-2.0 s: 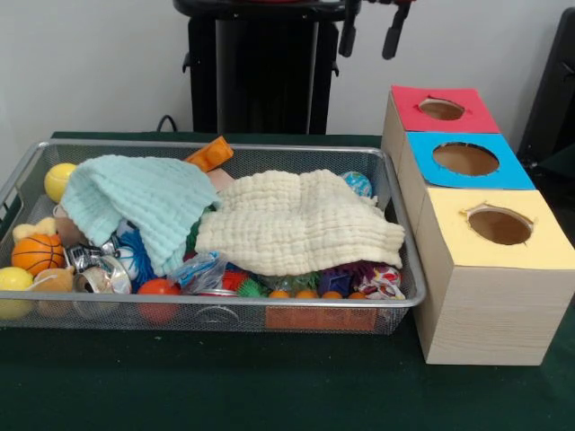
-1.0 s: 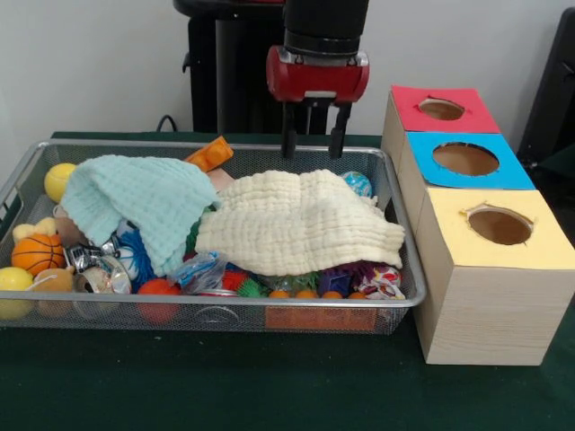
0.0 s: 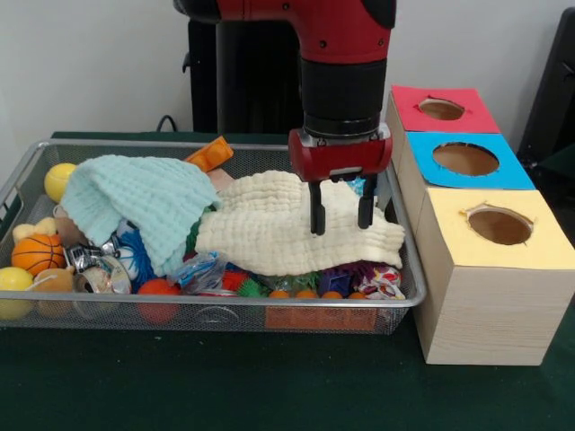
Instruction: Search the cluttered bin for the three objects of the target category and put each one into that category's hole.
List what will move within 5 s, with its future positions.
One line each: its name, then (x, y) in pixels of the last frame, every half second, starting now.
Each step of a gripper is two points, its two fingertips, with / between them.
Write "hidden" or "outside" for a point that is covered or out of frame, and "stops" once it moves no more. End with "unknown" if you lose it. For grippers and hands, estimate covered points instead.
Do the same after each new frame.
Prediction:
cream cloth: (298, 223) (302, 225) (305, 227) (308, 229) (311, 228) (309, 227) (304, 227) stops
gripper: (356, 228)/(323, 233) (360, 244)/(329, 252) (369, 254)/(337, 262) (373, 259)/(341, 267) (387, 257)/(356, 265) (389, 254)/(357, 262) (389, 250)/(356, 258) (393, 260)/(360, 269) (391, 278)/(359, 286) (391, 286)/(360, 295) (390, 300)/(358, 309)

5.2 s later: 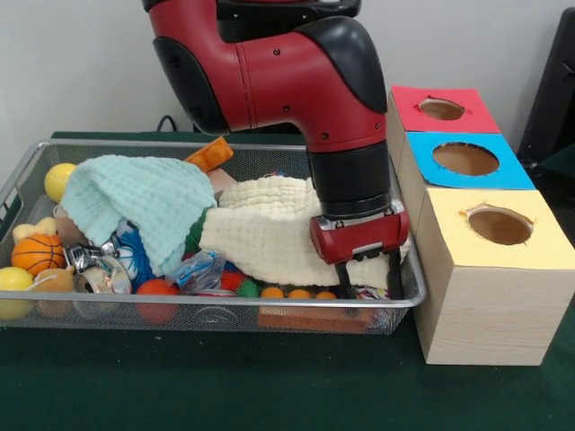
crumpled colorful paper: (374, 292) (374, 292) (373, 287) (372, 282) (368, 280) (360, 283) (357, 286) (356, 287) (358, 282) (361, 264) (368, 225)
cream cloth: (303, 232) (303, 231) (301, 228) (298, 226) (294, 226) (288, 228) (287, 229) (287, 230) (289, 228) (290, 222) (289, 213)
gripper: (390, 302)/(359, 312) (390, 303)/(358, 314) (389, 300)/(358, 309) (384, 277)/(358, 283) (380, 284)/(351, 287) (372, 294)/(341, 298) (362, 306)/(347, 308) (356, 308)/(355, 308) (358, 307)/(357, 307) (369, 279)/(367, 279) (379, 236)/(378, 237)

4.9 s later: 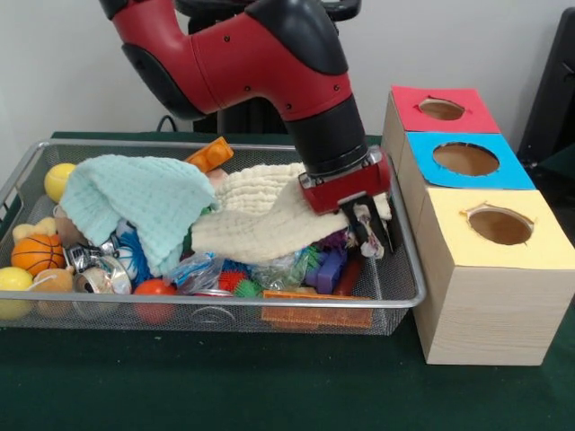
crumpled colorful paper: (364, 234) (384, 187) (387, 150) (392, 141) (393, 139) (390, 138) (398, 129) (416, 115) (434, 110) (441, 119) (448, 143)
cream cloth: (289, 213) (290, 216) (296, 222) stops
gripper: (372, 254)/(371, 255) (393, 213)/(392, 213) (400, 167)/(399, 167) (410, 156)/(408, 157) (413, 156)/(412, 156) (412, 155)/(410, 156) (415, 150)/(413, 151) (431, 133)/(430, 133) (454, 125)/(453, 125) (464, 135)/(463, 135) (468, 154)/(467, 154)

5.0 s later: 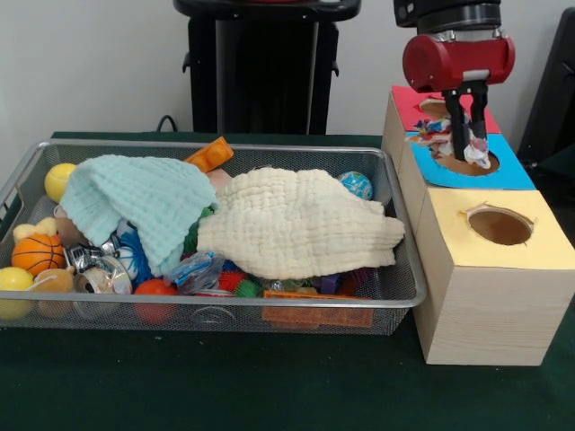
crumpled colorful paper: (448, 143) (464, 161) (474, 168) (491, 166) (513, 158) (522, 158) (504, 162) (489, 162) (505, 175) (522, 198) (521, 215)
gripper: (473, 156)/(472, 156) (489, 172)/(488, 173) (494, 190)/(493, 190) (516, 178)/(514, 179) (543, 163)/(541, 164) (558, 161)/(557, 162) (524, 171)/(523, 171) (508, 171)/(507, 171) (528, 184)/(526, 184) (553, 207)/(552, 207) (553, 227)/(551, 227)

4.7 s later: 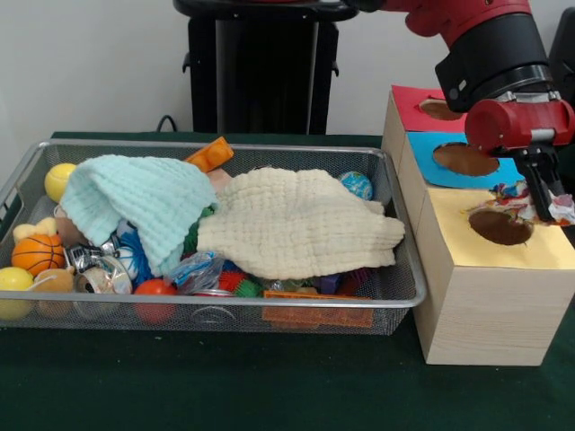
crumpled colorful paper: (526, 207) (517, 221) (516, 226) (515, 228) (516, 230) (517, 231) (515, 231) (513, 230) (511, 228) (504, 220) (498, 213)
gripper: (556, 215)/(555, 215) (545, 235)/(544, 236) (542, 239)/(541, 239) (541, 243)/(540, 243) (544, 246)/(543, 246) (544, 246)/(543, 246) (541, 245)/(540, 246) (539, 245)/(538, 246) (538, 243)/(536, 244) (521, 227)/(520, 227) (512, 215)/(510, 216)

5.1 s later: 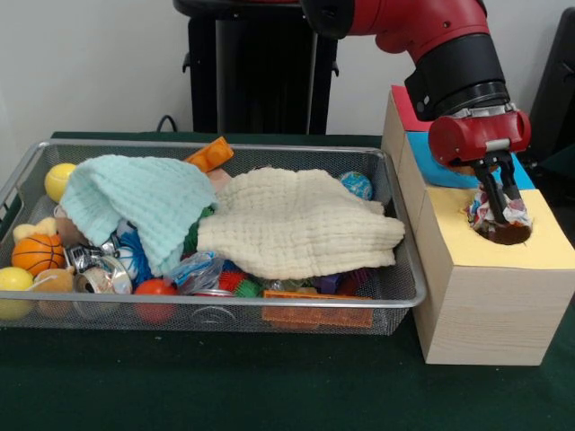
gripper: (512, 216)/(511, 216) (512, 220)/(511, 221) (510, 222)/(509, 222) (514, 221)/(489, 226) (513, 221)/(486, 226) (513, 216)/(486, 221) (523, 196)/(499, 200) (525, 187)/(502, 190) (521, 187)/(497, 190) (518, 192)/(496, 198) (522, 194)/(502, 205)

